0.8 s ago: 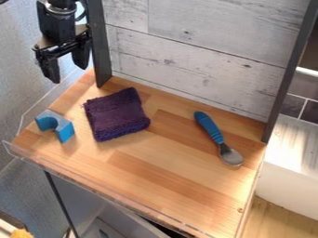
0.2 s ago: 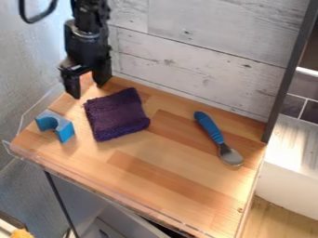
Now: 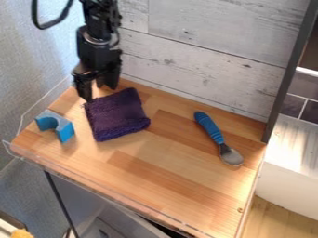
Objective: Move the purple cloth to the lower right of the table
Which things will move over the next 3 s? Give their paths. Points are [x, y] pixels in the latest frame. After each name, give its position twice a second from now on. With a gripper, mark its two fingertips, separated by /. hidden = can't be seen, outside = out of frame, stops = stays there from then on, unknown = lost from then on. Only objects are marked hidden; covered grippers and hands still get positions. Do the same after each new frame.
purple cloth: [116, 114] [117, 114] [124, 122] [142, 143] [159, 164] [172, 177] [184, 190]
black robot gripper: [88, 101]/[113, 89] [101, 110]/[125, 97] [115, 124]/[139, 110] [131, 144]/[159, 130] [148, 164]/[178, 151] [160, 171]/[194, 161] [172, 178]/[209, 171]

